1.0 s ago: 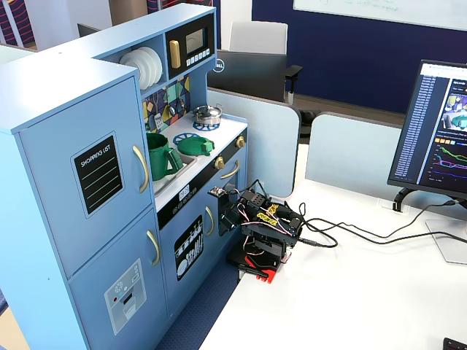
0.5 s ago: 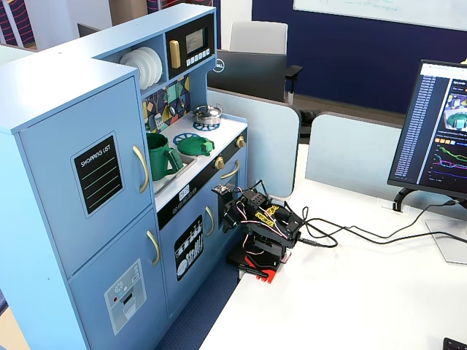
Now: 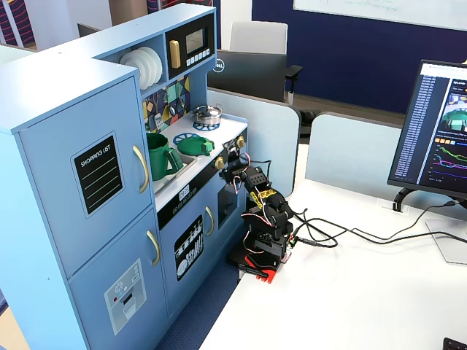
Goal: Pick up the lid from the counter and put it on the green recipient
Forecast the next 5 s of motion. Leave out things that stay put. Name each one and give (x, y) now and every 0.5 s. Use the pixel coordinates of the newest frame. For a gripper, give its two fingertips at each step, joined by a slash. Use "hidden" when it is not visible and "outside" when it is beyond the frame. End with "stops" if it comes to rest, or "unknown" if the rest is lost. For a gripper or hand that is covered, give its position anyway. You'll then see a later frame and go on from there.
green lid: (196, 146) (196, 146) (196, 146) (195, 146) (184, 131) (171, 128) (157, 129) (155, 135) (155, 138) stops
black robot gripper: (220, 176)/(223, 174) (207, 159)/(214, 158) (196, 151)/(210, 146) (198, 147)/(205, 143) (190, 131)/(195, 128) (176, 127)/(181, 123) (160, 126)/(166, 122) (157, 131)/(164, 126) (158, 134)/(165, 129) (161, 136)/(169, 130) (167, 141)/(179, 131)

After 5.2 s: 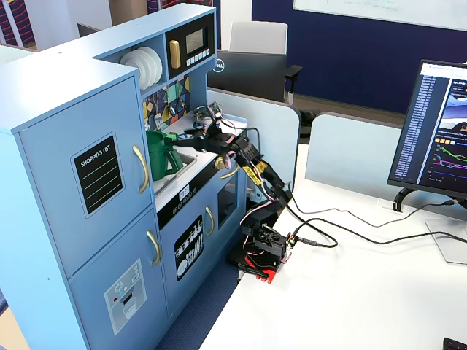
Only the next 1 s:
black robot gripper: (170, 143)/(184, 131) (198, 200)/(207, 192) (220, 237)/(223, 234)

